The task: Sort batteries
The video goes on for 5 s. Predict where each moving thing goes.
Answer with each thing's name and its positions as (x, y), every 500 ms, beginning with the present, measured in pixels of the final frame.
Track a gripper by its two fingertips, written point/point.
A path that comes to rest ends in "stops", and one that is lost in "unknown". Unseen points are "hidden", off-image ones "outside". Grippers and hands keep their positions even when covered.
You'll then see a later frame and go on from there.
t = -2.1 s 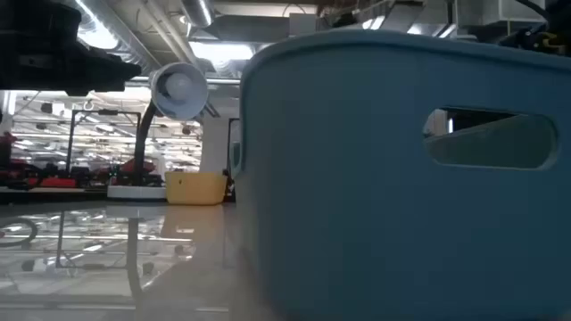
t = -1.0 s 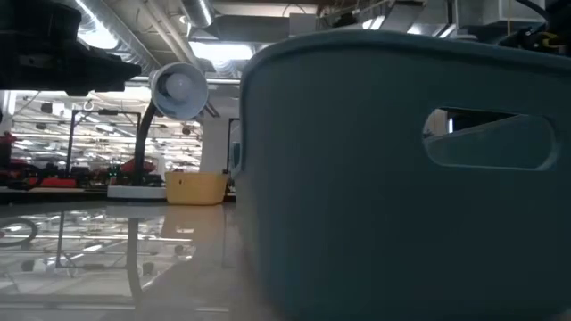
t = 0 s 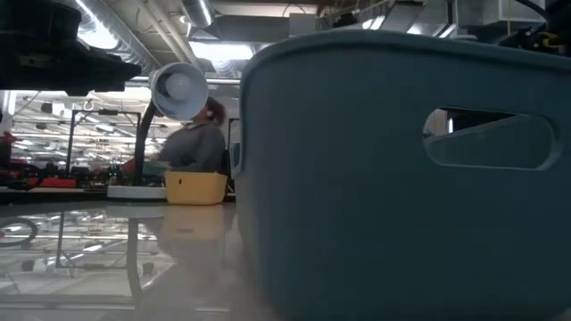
robot's left gripper: (138, 72)/(138, 72) (138, 72)/(138, 72) (138, 72)/(138, 72) (138, 72)/(138, 72) (138, 72)/(138, 72) (138, 39)/(138, 39) (138, 20)/(138, 20) (151, 30)/(151, 30) (203, 66)/(201, 63) (218, 83)/(214, 77) (218, 83)/(214, 77)
robot's right gripper: (439, 107)/(439, 108) (439, 107)/(439, 108) (439, 107)/(439, 108) (439, 107)/(439, 108) (438, 94)/(438, 95) (445, 40)/(444, 42) (402, 46)/(401, 47) (353, 119)/(350, 118) (359, 159)/(346, 158) (348, 202)/(331, 196) (343, 210)/(337, 208)

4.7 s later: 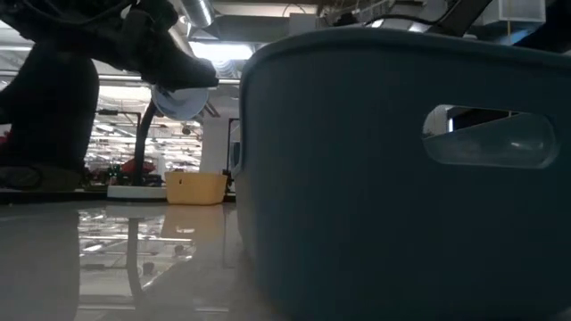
robot's left gripper: (218, 83)/(214, 77) (217, 84)/(214, 79) (216, 87)/(211, 85) (217, 78)/(213, 72) (215, 69)/(207, 63) (212, 78)/(203, 74) (210, 83)/(202, 78) (209, 85)/(201, 80) (208, 89)/(199, 85) (211, 82)/(203, 77) (217, 61)/(210, 57)
robot's right gripper: (347, 212)/(331, 206) (342, 205)/(341, 205) (363, 210)/(361, 210) (360, 197)/(356, 197) (368, 201)/(378, 203) (387, 188)/(400, 186) (410, 226)/(419, 226) (397, 214)/(401, 214) (325, 120)/(329, 124) (299, 76)/(300, 88) (311, 117)/(311, 133)

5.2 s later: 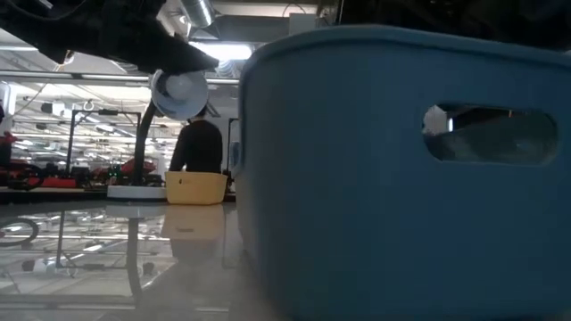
robot's left gripper: (217, 64)/(210, 60) (213, 78)/(206, 73) (211, 85)/(203, 80) (212, 86)/(204, 82) (214, 92)/(209, 88) (213, 93)/(208, 89) (213, 93)/(208, 90) (212, 97)/(207, 93) (211, 99)/(206, 94) (212, 89)/(207, 80) (213, 84)/(208, 75)
robot's right gripper: (305, 113)/(304, 135) (284, 23)/(282, 52) (291, 164)/(291, 167) (296, 189)/(292, 189) (295, 204)/(291, 202) (296, 209)/(295, 208) (295, 193)/(295, 193) (290, 108)/(289, 110) (312, 54)/(309, 61) (330, 56)/(324, 68) (326, 63)/(317, 86)

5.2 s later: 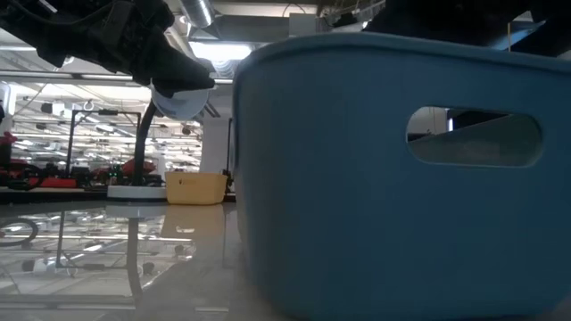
black and copper battery: hidden hidden hidden hidden hidden hidden hidden hidden hidden (217, 210) (191, 211)
robot's left gripper: (213, 84)/(208, 75) (213, 84)/(208, 75) (214, 82)/(208, 74) (220, 100)/(214, 93) (214, 114)/(207, 106) (206, 120)/(198, 111) (210, 113)/(201, 105) (210, 113)/(201, 105) (210, 114)/(201, 106) (198, 121)/(194, 117) (201, 124)/(198, 119)
robot's right gripper: (317, 62)/(309, 84) (292, 36)/(290, 57) (273, 108)/(278, 114) (273, 144)/(279, 149) (255, 186)/(261, 188) (256, 192)/(262, 192) (257, 206)/(264, 205) (258, 210)/(265, 209) (265, 207)/(267, 207) (297, 159)/(298, 159) (294, 93)/(295, 95)

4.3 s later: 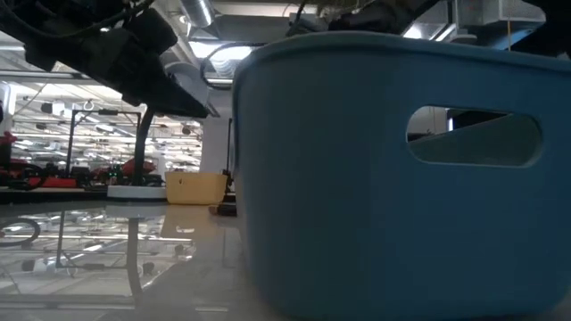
black and copper battery: (227, 210) (201, 211) (175, 212) (133, 214) (78, 217) (2, 223) hidden hidden (93, 81) (174, 76) hidden
robot's left gripper: (205, 115)/(200, 110) (198, 122)/(194, 118) (213, 120)/(207, 115) (226, 141)/(221, 140) (150, 135)/(113, 119) (43, 199)/outside outside outside (99, 75)/(87, 70) (216, 40)/(206, 33) (304, 89)/(297, 82)
robot's right gripper: (290, 180)/(292, 180) (291, 115)/(293, 116) (309, 64)/(308, 68) (344, 12)/(341, 22) (321, 70)/(319, 83) (338, 93)/(332, 119) (279, 3)/(287, 47) outside/(273, 34) outside/(252, 10) (283, 35)/(304, 44) (349, 75)/(366, 74)

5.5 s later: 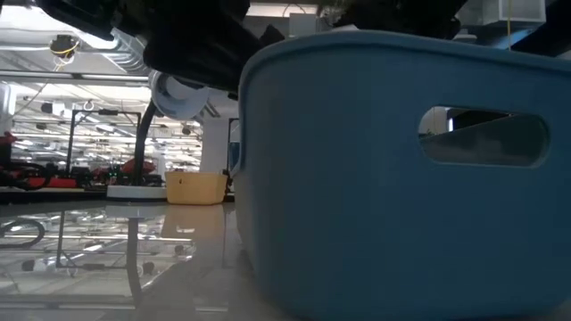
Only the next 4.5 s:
robot's left gripper: (317, 106)/(296, 93) (278, 97)/(268, 91) (166, 73)/(163, 61) (1, 110)/outside outside outside outside outside outside outside
robot's right gripper: (355, 84)/(372, 80) (356, 90)/(370, 80) (355, 102)/(360, 89) (395, 92)/(395, 80) (446, 113)/(443, 108) (447, 108)/(443, 105) (443, 102)/(438, 101) stops

